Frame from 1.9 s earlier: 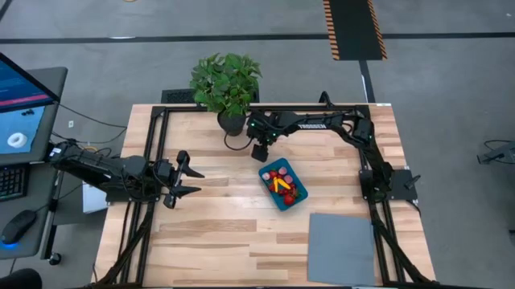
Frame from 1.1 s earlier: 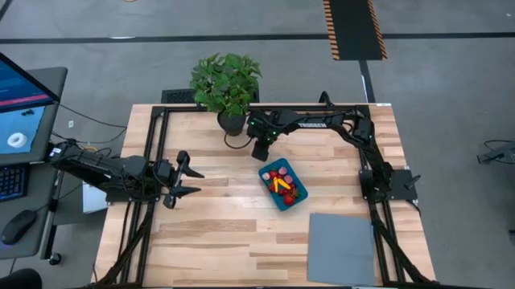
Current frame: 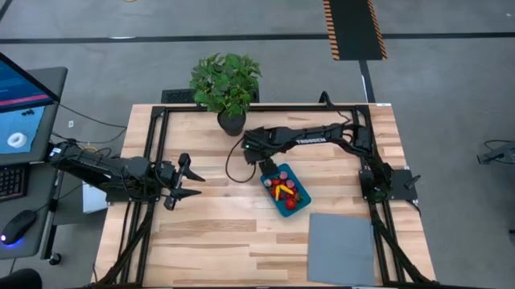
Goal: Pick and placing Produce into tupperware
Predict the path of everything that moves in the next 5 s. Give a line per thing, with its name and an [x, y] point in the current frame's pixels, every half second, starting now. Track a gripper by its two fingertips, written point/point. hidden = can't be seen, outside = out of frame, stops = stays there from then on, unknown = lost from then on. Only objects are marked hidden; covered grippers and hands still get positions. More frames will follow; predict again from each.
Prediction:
robot's right gripper: [261, 161]/[257, 149] [259, 156]/[254, 144] [257, 159]/[253, 146] [252, 158]/[249, 146] [258, 159]/[259, 148] [272, 153]/[272, 142] [297, 155]/[300, 143] [320, 144]/[326, 135] [334, 135]/[344, 128] [338, 136]/[349, 129] [336, 138]/[348, 132]

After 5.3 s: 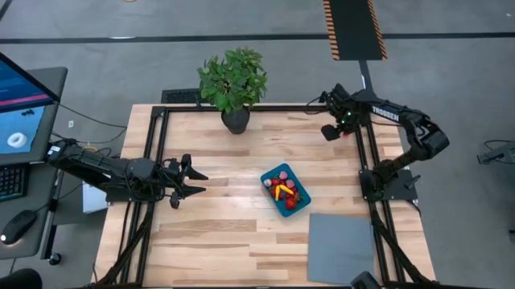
robot's left gripper: [208, 179]/[206, 189] [208, 180]/[205, 190] [208, 180]/[205, 190] [207, 184]/[204, 193] [206, 188]/[203, 198] [205, 192]/[200, 202] [206, 188]/[202, 198] [205, 190]/[201, 199] stops
robot's right gripper: [332, 139]/[343, 135] [334, 138]/[345, 135] [331, 142]/[342, 142] [332, 141]/[344, 142] [333, 132]/[344, 137] [343, 134]/[353, 141] [343, 132]/[353, 139] [346, 130]/[355, 138] [344, 130]/[350, 137] [343, 137]/[348, 142] [345, 136]/[348, 138]

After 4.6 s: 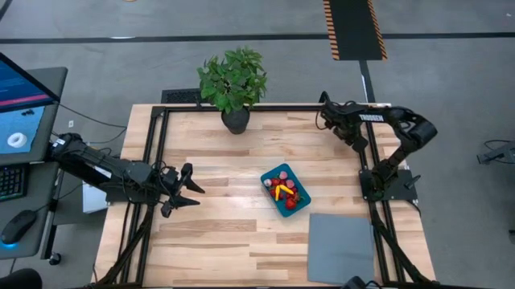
pink radish: hidden hidden hidden [306, 146] [301, 174] [294, 181] [284, 193] hidden hidden [282, 193] [282, 193]
robot's left gripper: [204, 193]/[200, 203] [205, 192]/[200, 202] [205, 188]/[202, 198] [205, 182]/[201, 191] [205, 172]/[203, 181] [206, 174]/[204, 182] [207, 176]/[205, 184] [207, 177]/[205, 184] [207, 178]/[205, 186] [198, 166]/[195, 175] [194, 146]/[196, 154]
robot's right gripper: [344, 137]/[349, 141] [342, 135]/[345, 137] [322, 136]/[326, 137] [302, 148]/[304, 145] [303, 174]/[304, 169] [296, 179]/[295, 175] [295, 194]/[292, 190] [291, 193]/[289, 188] [287, 191]/[284, 182] [274, 181]/[273, 167] [319, 148]/[321, 134]

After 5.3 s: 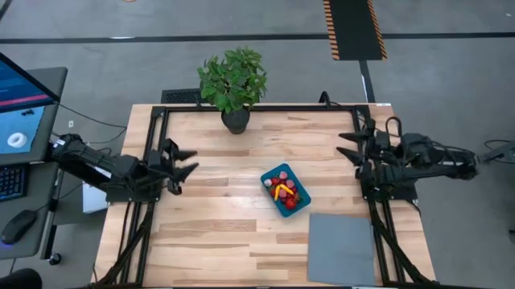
robot's left gripper: [197, 152]/[199, 162] [204, 155]/[205, 165] [211, 155]/[212, 165] [211, 159]/[211, 169] [209, 159]/[212, 167] [206, 166]/[208, 174] [200, 155]/[202, 164] [201, 164]/[201, 174] stops
robot's right gripper: [337, 147]/[339, 134] [335, 146]/[339, 136] [325, 163]/[327, 151] [323, 164]/[326, 152] [323, 159]/[327, 149] [323, 159]/[327, 149] [323, 160]/[326, 150] stops

